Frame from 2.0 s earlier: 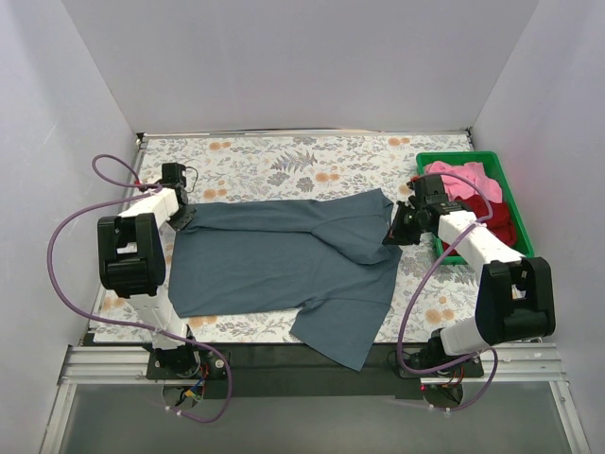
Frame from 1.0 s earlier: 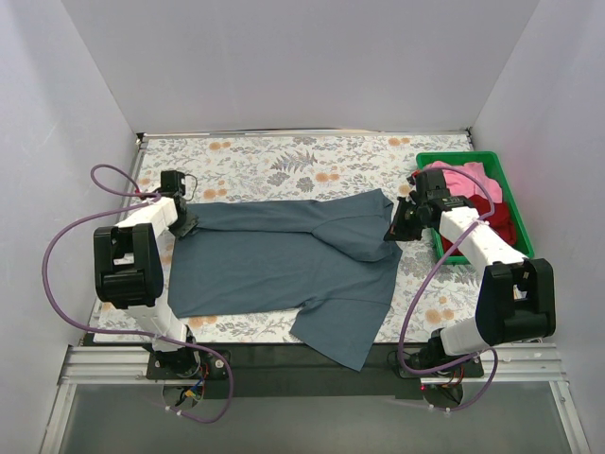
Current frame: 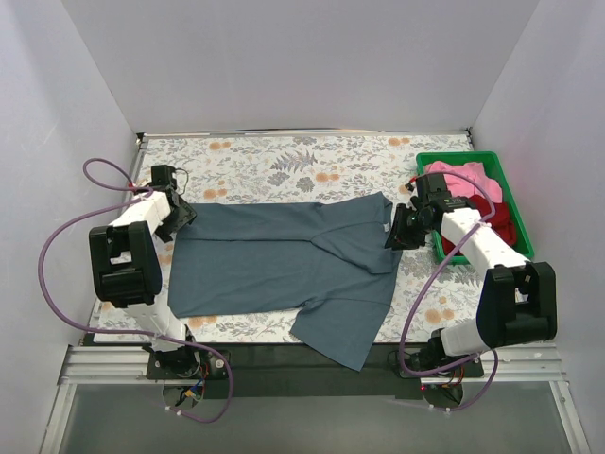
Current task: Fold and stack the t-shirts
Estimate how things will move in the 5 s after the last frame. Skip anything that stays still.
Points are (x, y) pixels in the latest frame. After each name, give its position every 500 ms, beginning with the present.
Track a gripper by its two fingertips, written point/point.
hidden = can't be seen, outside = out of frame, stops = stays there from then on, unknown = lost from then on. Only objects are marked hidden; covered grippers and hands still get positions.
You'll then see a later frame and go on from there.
blue-gray t-shirt: (291, 268) (291, 268) (291, 268) (292, 262) (294, 254) stops
robot's left gripper: (180, 237)/(184, 220) (186, 205)/(188, 192) (196, 206)/(198, 196) (193, 204)/(195, 195) (194, 199)/(197, 181) (232, 201)/(245, 178) (226, 250)/(241, 228) stops
robot's right gripper: (386, 245)/(392, 246) (381, 198)/(388, 199) (378, 189)/(385, 192) (388, 191)/(388, 191) (390, 178)/(393, 179) (372, 181)/(381, 181) (337, 235)/(343, 230) (345, 231)/(345, 231) (356, 195)/(360, 192) (343, 201)/(350, 195) (336, 216)/(342, 210)

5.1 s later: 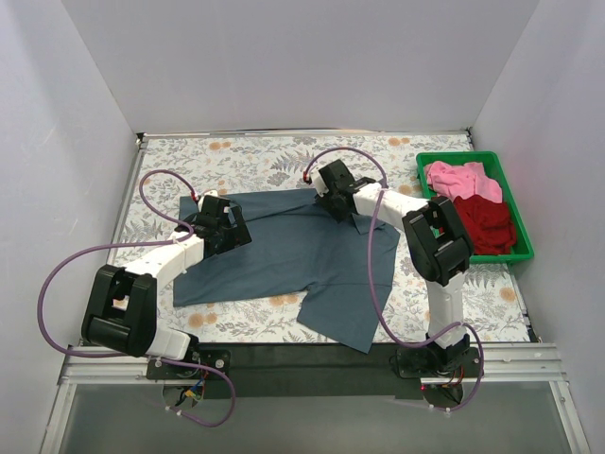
robot's left gripper: (227, 254)/(242, 232) (226, 254)/(240, 232) (205, 246)/(212, 221) (182, 225)/(182, 213) (182, 227)/(183, 218) (184, 222)/(184, 222) (177, 216)/(177, 216) (176, 233)/(181, 212) (228, 225)/(243, 202) (232, 250)/(248, 229) (233, 249)/(249, 229)
robot's right gripper: (337, 215)/(341, 212) (337, 215)/(337, 215) (328, 236)/(328, 236) (325, 239)/(325, 239) (324, 242)/(324, 242) (324, 243)/(324, 243) (325, 249)/(325, 249) (323, 247)/(328, 245) (365, 243)/(374, 245) (362, 230)/(372, 234) (327, 213)/(339, 214)

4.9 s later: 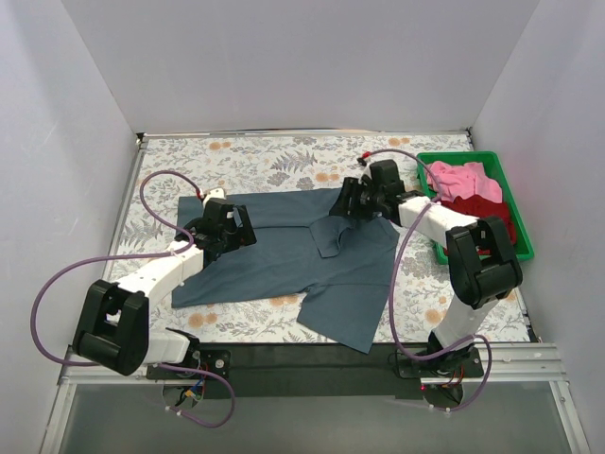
robot's right gripper: (332, 211)/(344, 213) (347, 230)/(357, 231) (362, 229)/(370, 231) (342, 223)/(351, 225) (331, 216)/(341, 218) (357, 209)/(362, 210) (358, 230)/(362, 230) (355, 222)/(360, 223) (358, 224)/(358, 224) (377, 231)/(377, 231) (388, 249)/(388, 249)

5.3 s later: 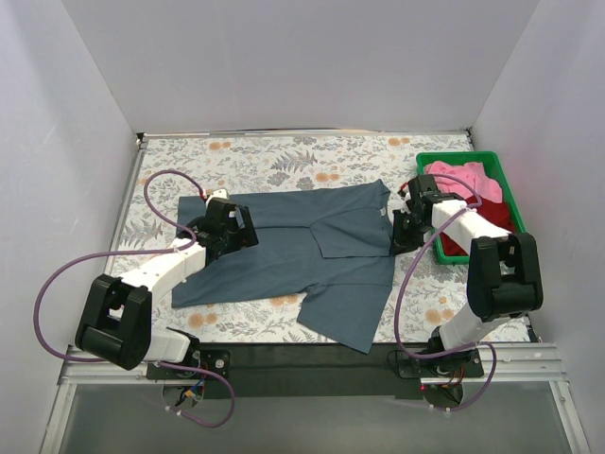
blue-gray t-shirt: (293, 254) (293, 254) (292, 253) (288, 250) (286, 249) (286, 247) stops
robot's left gripper: (235, 251)/(251, 231) (202, 212)/(210, 189) (193, 206)/(198, 187) (189, 202)/(194, 183) (189, 201)/(193, 182) (189, 201)/(193, 182) (190, 197)/(193, 177) (188, 194)/(192, 170) (175, 253)/(178, 226) (181, 284)/(181, 262) (182, 274)/(182, 270)
robot's right gripper: (391, 252)/(394, 252) (381, 176)/(392, 179) (379, 177)/(386, 180) (379, 179)/(379, 179) (374, 164)/(375, 165) (360, 180)/(364, 181) (374, 178)/(378, 179) (381, 164)/(393, 167) (378, 231)/(394, 233) (382, 257)/(398, 259) (371, 268)/(386, 269)

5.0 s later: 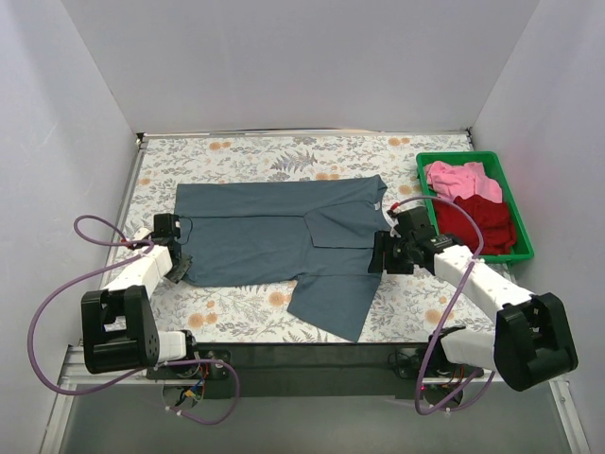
blue-gray t-shirt: (285, 243) (285, 243) (287, 240) (288, 229) (287, 223) stops
robot's left gripper: (182, 274)/(182, 269) (186, 273)/(186, 271) (182, 268)/(182, 268) (175, 239)/(175, 239) (181, 232)/(181, 232) (181, 228)/(181, 228) (181, 227)/(182, 221) (173, 223)/(176, 198) (241, 249)/(251, 224) (294, 273)/(309, 257) (309, 270)/(314, 265)
robot's right gripper: (371, 269)/(386, 270) (373, 275)/(383, 278) (381, 277)/(381, 277) (384, 237)/(384, 237) (381, 226)/(381, 226) (380, 226)/(380, 226) (380, 223)/(383, 223) (368, 220)/(379, 219) (363, 275)/(375, 274) (363, 282)/(374, 282) (362, 282)/(362, 282)

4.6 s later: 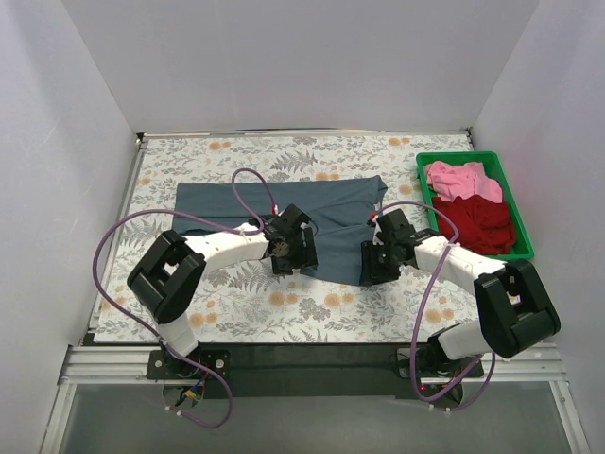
robot's left gripper: (299, 275)/(313, 260) (312, 268)/(313, 268) (317, 213)/(317, 213) (310, 201)/(310, 201) (308, 197)/(308, 196) (303, 201)/(303, 199) (287, 202)/(294, 182) (221, 230)/(223, 217) (210, 231)/(213, 220) (208, 213)/(211, 203) (197, 210)/(202, 193)
robot's right gripper: (361, 282)/(371, 281) (363, 280)/(363, 280) (352, 198)/(352, 198) (347, 167)/(347, 167) (348, 180)/(348, 180) (362, 190)/(362, 190) (344, 193)/(352, 192) (291, 225)/(294, 222) (291, 231)/(293, 229) (299, 217)/(301, 216) (300, 215)/(303, 213)

